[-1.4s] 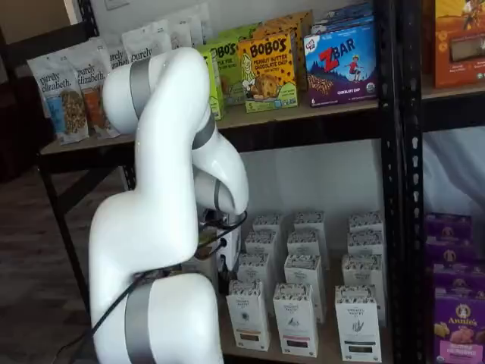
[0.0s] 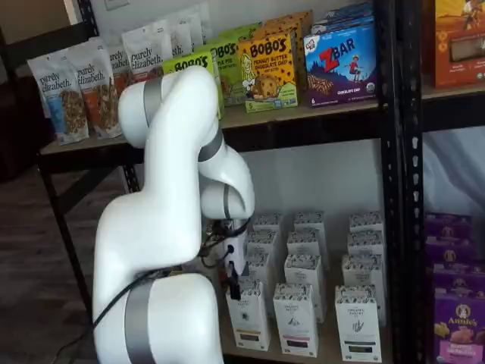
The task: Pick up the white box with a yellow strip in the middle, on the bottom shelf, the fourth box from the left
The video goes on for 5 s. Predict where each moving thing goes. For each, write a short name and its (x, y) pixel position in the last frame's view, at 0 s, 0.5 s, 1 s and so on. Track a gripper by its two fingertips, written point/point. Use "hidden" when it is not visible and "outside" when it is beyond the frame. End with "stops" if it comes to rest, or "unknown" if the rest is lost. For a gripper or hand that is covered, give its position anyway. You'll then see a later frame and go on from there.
gripper: (236, 291)/(244, 269) (235, 292)/(242, 271) (234, 294)/(241, 273) (234, 291)/(241, 271) (236, 291)/(243, 272) (238, 293)/(245, 274) (240, 295)/(247, 275) (242, 296)/(248, 276) (242, 297)/(249, 277) (241, 297)/(246, 281) (240, 298)/(245, 282)

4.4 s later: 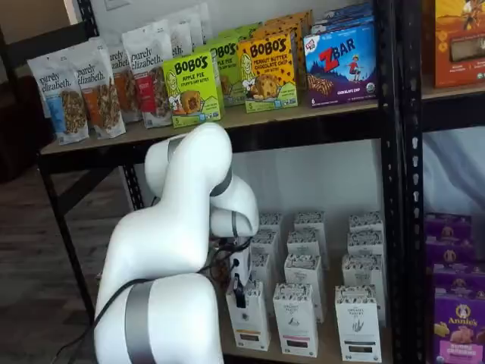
white box with yellow strip: (249, 315) (249, 315) (249, 315) (249, 315) (247, 317) (243, 321) (237, 326) (229, 330) (224, 326) (219, 321) (215, 316)
gripper: (241, 297)/(247, 280) (240, 298)/(245, 282) (239, 299)/(245, 282) (240, 298)/(244, 286) (240, 299)/(243, 287) (235, 302)/(239, 290) (228, 308)/(233, 295) (219, 314)/(224, 301) (210, 313)/(215, 299) (205, 305)/(211, 291) (200, 297)/(207, 282)

